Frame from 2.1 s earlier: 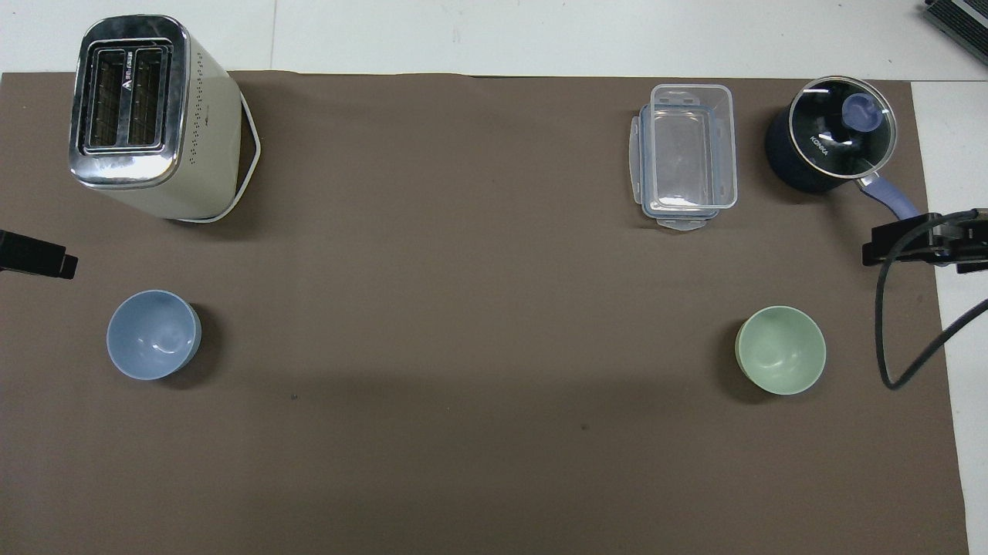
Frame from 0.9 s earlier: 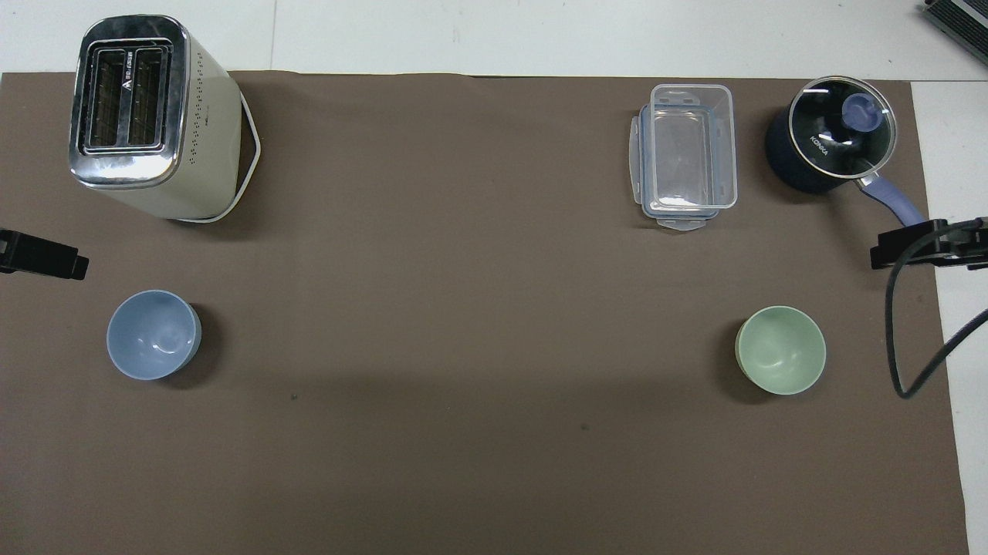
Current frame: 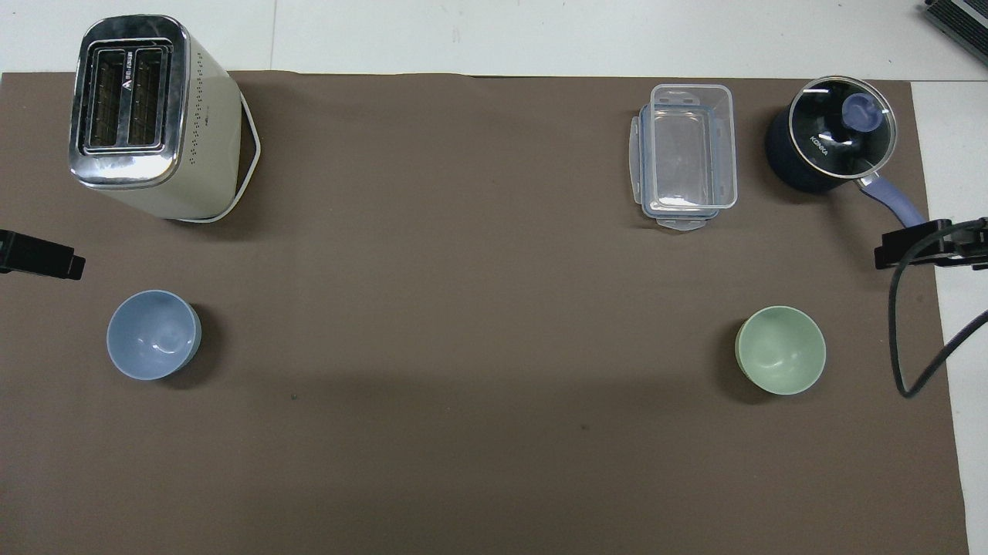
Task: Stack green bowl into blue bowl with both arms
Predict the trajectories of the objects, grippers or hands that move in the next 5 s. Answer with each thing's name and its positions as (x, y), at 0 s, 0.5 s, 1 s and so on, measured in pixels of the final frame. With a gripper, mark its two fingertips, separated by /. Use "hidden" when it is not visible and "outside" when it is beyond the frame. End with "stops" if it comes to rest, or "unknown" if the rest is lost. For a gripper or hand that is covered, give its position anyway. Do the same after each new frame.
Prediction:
robot's left gripper: (72, 266)/outside (72, 266)/outside (72, 265)/outside (71, 265)/outside (70, 265)/outside (70, 263)/outside (62, 260)/outside (23, 258)/outside (19, 265)/outside (65, 281)/(8, 271) (108, 307)/(65, 300)

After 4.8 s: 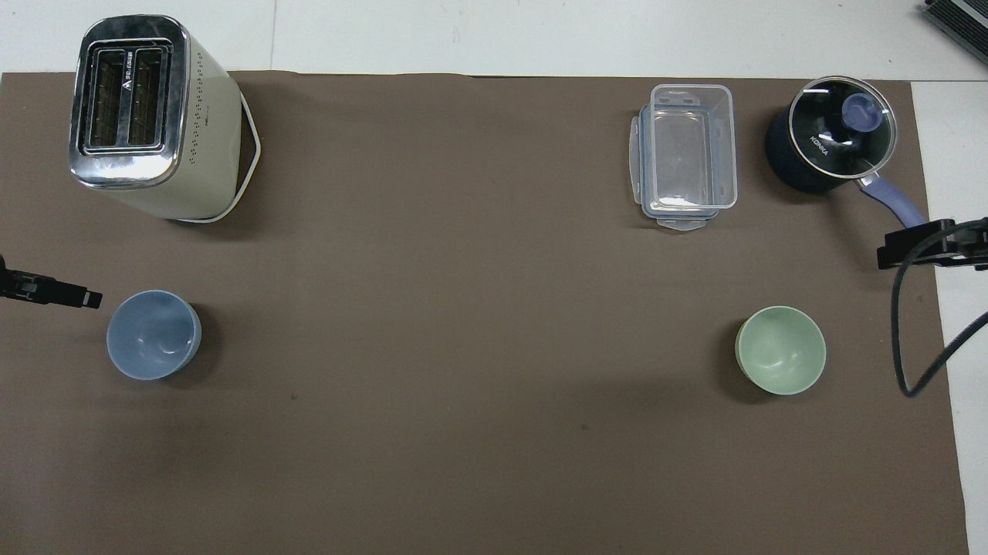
blue bowl: (153, 335) (153, 335) (153, 334) (156, 322) (145, 312) (226, 314) (348, 311) (439, 331) (464, 343) stops
green bowl: (781, 350) (781, 350) (781, 350) (781, 350) (781, 350) (781, 350) (781, 350) (780, 350) (780, 345) (776, 323) (703, 301)
robot's left gripper: (94, 299)/(46, 291) (126, 315)/(89, 310) (135, 319)/(104, 317) (122, 318)/(120, 318) (107, 306)/(104, 305) (184, 307)/(182, 307) (314, 305)/(311, 305) (404, 331)/(402, 331) (424, 341)/(422, 341) (435, 340)/(413, 341) (426, 323)/(365, 322)
robot's right gripper: (978, 258)/(886, 258) (977, 256)/(886, 255) (971, 265)/(881, 264) (921, 276)/(844, 276) (897, 282)/(825, 282) (870, 302)/(807, 303) (848, 330)/(792, 329) (837, 342)/(794, 342) (816, 340)/(813, 340) (833, 316)/(831, 316) (760, 292)/(757, 292)

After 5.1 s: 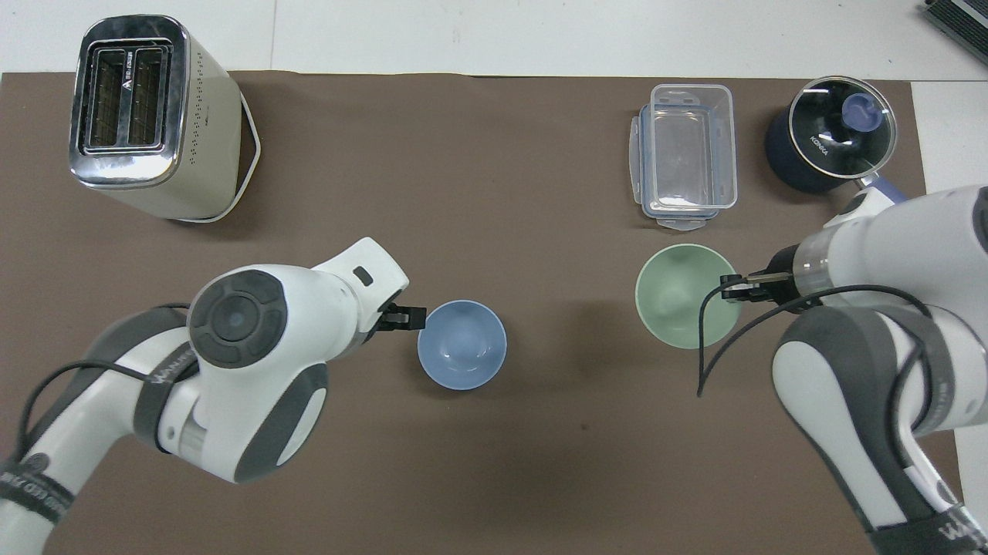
green bowl: (689, 296) (567, 298) (480, 306) (466, 331) (461, 343) stops
robot's left gripper: (407, 314)/(346, 312) (285, 268)/(212, 256) (197, 245)/(116, 233) (139, 237)/(55, 226) (131, 255)/(47, 243) (101, 272)/(15, 262) stops
robot's right gripper: (735, 293)/(732, 293) (615, 301)/(613, 301) (528, 312)/(526, 311) (510, 332)/(508, 332) (509, 349)/(506, 349) (507, 345)/(504, 344) (508, 346)/(505, 346) (524, 347)/(488, 343) (599, 297)/(538, 284) (727, 261)/(658, 240) (854, 268)/(774, 250)

